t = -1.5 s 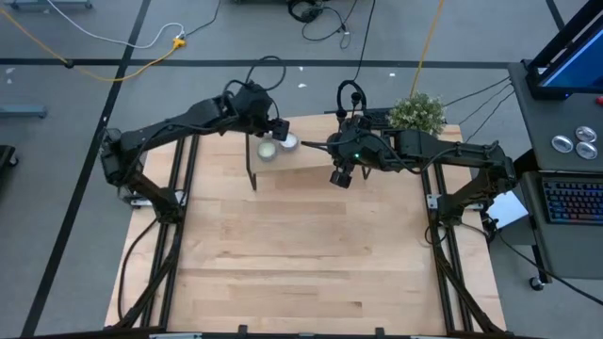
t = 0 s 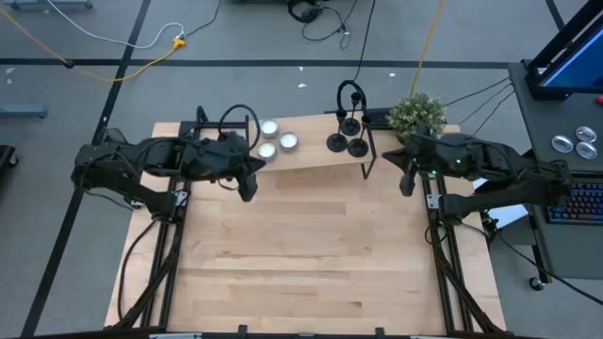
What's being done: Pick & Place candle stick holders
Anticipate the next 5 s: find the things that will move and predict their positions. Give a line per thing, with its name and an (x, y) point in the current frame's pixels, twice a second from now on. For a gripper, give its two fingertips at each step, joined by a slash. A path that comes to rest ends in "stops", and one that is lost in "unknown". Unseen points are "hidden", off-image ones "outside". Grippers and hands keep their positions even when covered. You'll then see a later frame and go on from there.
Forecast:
robot's left gripper: (267, 160)/(267, 161) (270, 175)/(271, 176) (248, 183)/(248, 184) (236, 187)/(236, 188) (232, 199)/(231, 201) (225, 202)/(225, 204) (224, 206)/(223, 208) (225, 207)/(224, 209) (226, 208)/(225, 210) (229, 209)/(228, 211) (233, 213)/(233, 215)
robot's right gripper: (382, 154)/(382, 154) (389, 162)/(389, 162) (392, 164)/(392, 164) (391, 166)/(391, 166) (388, 175)/(388, 175) (385, 181)/(385, 181) (387, 182)/(387, 182) (385, 186)/(385, 186) (379, 191)/(379, 191) stops

